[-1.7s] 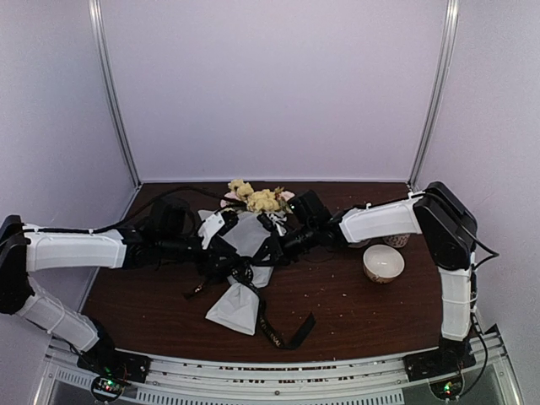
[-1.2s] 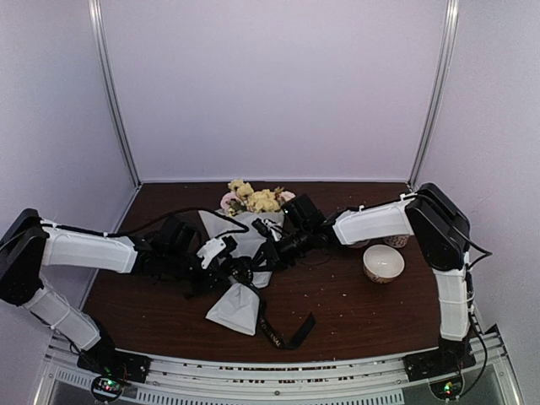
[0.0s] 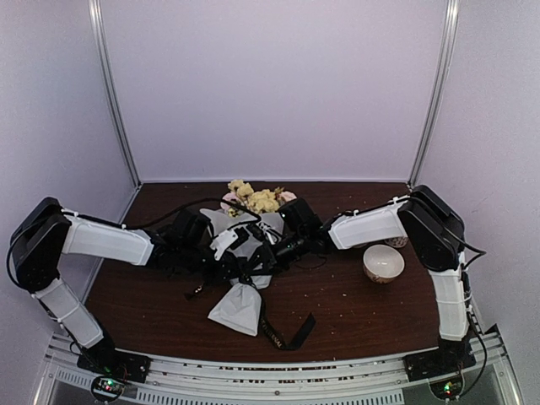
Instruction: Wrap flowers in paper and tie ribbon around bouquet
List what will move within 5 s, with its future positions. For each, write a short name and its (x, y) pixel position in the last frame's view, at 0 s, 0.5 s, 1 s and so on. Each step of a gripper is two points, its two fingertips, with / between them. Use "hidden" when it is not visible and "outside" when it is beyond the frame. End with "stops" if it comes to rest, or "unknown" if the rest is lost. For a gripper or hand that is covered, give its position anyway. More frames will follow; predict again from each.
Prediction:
robot's right gripper: (243, 273)/(247, 274) (244, 273)/(247, 275) (245, 271)/(249, 273) (242, 270)/(246, 271) (244, 268)/(245, 268) (244, 264)/(247, 266) (258, 254)/(262, 256) (253, 273)/(255, 274) (248, 267)/(251, 268) (249, 268)/(254, 270) (245, 265)/(245, 265)

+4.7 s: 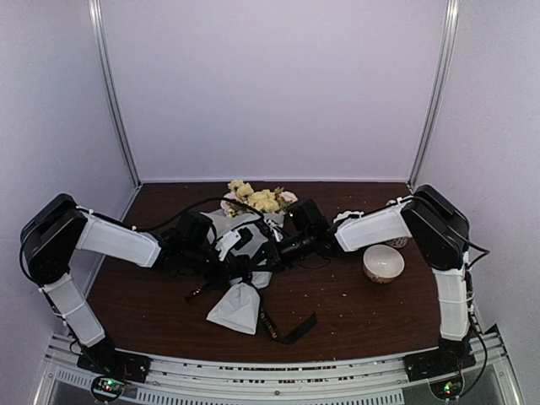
black ribbon with gold lettering: (254, 292) (254, 291) (252, 289) (252, 289) (252, 289) (253, 290) (253, 290) (253, 290) (253, 290) (253, 289) (257, 281)
robot's left gripper: (249, 273)/(249, 273) (244, 264)/(248, 270) (215, 257)/(226, 269) (207, 266)/(220, 277) (218, 269)/(219, 270) stops
robot's right gripper: (247, 268)/(249, 269) (248, 265)/(248, 265) (251, 264)/(251, 264) (250, 263)/(253, 264) (254, 262)/(259, 263) (259, 270)/(265, 271) (246, 267)/(251, 268) (236, 270)/(241, 271) (233, 273)/(238, 275) (240, 275)/(240, 275) (253, 257)/(253, 257)

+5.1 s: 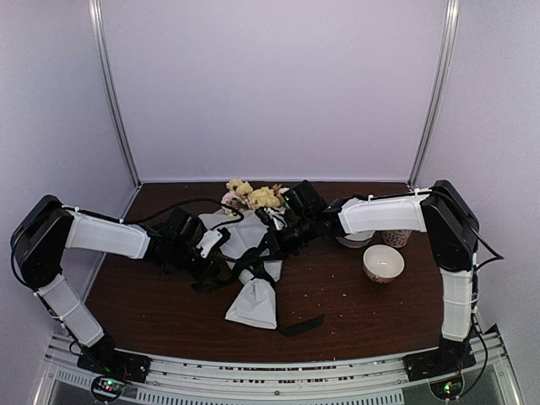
robot's right gripper: (254, 258)/(254, 258) (266, 260)/(267, 260) (267, 254)/(267, 254) (270, 250)/(273, 251) (265, 265)/(269, 266) (257, 260)/(262, 261) (256, 267)/(261, 269) (259, 273)/(260, 274) (264, 261)/(265, 261) (269, 258)/(270, 258) (265, 259)/(270, 260)

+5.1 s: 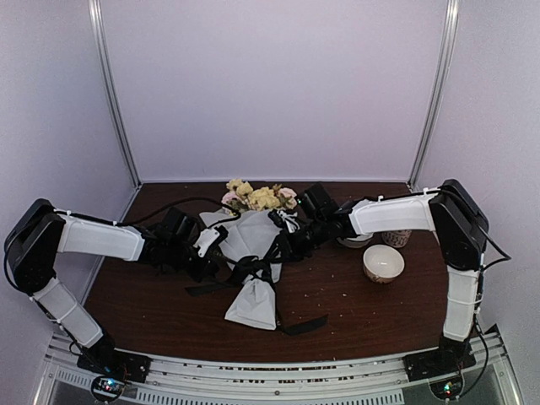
black ribbon with gold lettering: (257, 280) (257, 280) (254, 277) (250, 273) (248, 271) (247, 269) (248, 269) (248, 270) stops
robot's left gripper: (217, 269)/(218, 270) (217, 269)/(218, 270) (208, 265)/(208, 265) (198, 259)/(198, 259) (202, 254)/(203, 254) (221, 228)/(223, 229) (245, 210)/(253, 217) (209, 198)/(229, 211) (186, 264)/(199, 270) (195, 284)/(200, 286) (201, 307)/(201, 307)
robot's right gripper: (265, 261)/(269, 261) (266, 267)/(266, 267) (280, 257)/(281, 257) (300, 278)/(300, 278) (302, 285)/(302, 285) (299, 280)/(299, 280) (298, 283)/(299, 283) (298, 283)/(298, 283) (295, 281)/(296, 281) (293, 280)/(293, 280) (291, 277)/(291, 277)

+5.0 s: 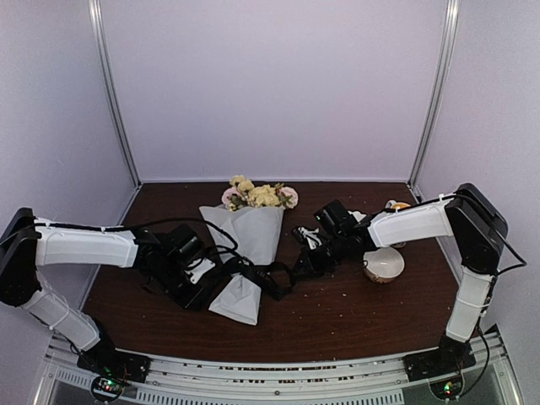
robot's left gripper: (202, 309)/(202, 309) (185, 255)/(203, 259) (203, 253)/(205, 253) (210, 240)/(210, 240) (208, 250)/(208, 250) (209, 251)/(209, 251) (215, 236)/(215, 236) (225, 218)/(225, 218) (211, 236)/(211, 236) (210, 239)/(210, 239) (225, 240)/(225, 240)
robot's right gripper: (291, 277)/(291, 277) (290, 274)/(290, 274) (289, 280)/(289, 280) (300, 304)/(300, 304) (303, 311)/(304, 311) (304, 311)/(305, 311) (306, 311)/(306, 311) (307, 313)/(307, 313) (309, 315)/(309, 314) (310, 314)/(310, 314) (298, 271)/(309, 268)

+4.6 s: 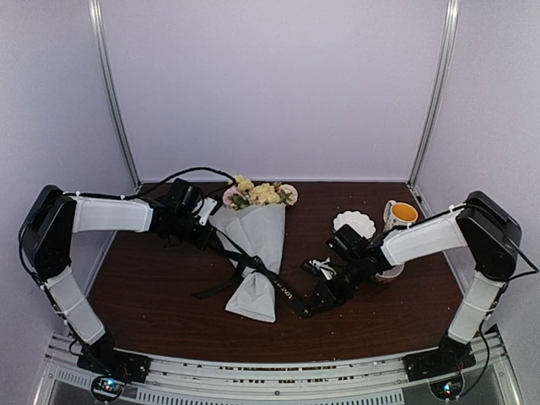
flower bouquet in white paper: (253, 241) (253, 241) (261, 241) (267, 240) (267, 241) (269, 241) (271, 241) (273, 245) stops
black ribbon with gold lettering: (253, 270) (255, 269) (266, 266) (274, 264) (274, 265) (274, 265) (275, 266) (276, 271) (279, 276) stops
robot's left gripper: (214, 239)/(214, 239) (229, 230)/(229, 230) (281, 207)/(281, 207) (276, 225)/(276, 225) (272, 231)/(272, 231) (271, 232)/(271, 232) (262, 233)/(262, 233) (237, 243)/(237, 243) (237, 248)/(237, 248) (239, 252)/(239, 252) (244, 241)/(244, 241)
robot's right gripper: (308, 312)/(313, 311) (294, 263)/(304, 260) (281, 246)/(290, 244) (277, 261)/(284, 260) (285, 276)/(293, 274) (296, 278)/(303, 276) (298, 279)/(299, 279) (317, 302)/(318, 302) (322, 308)/(328, 307) (311, 279)/(323, 278) (309, 271)/(320, 269)

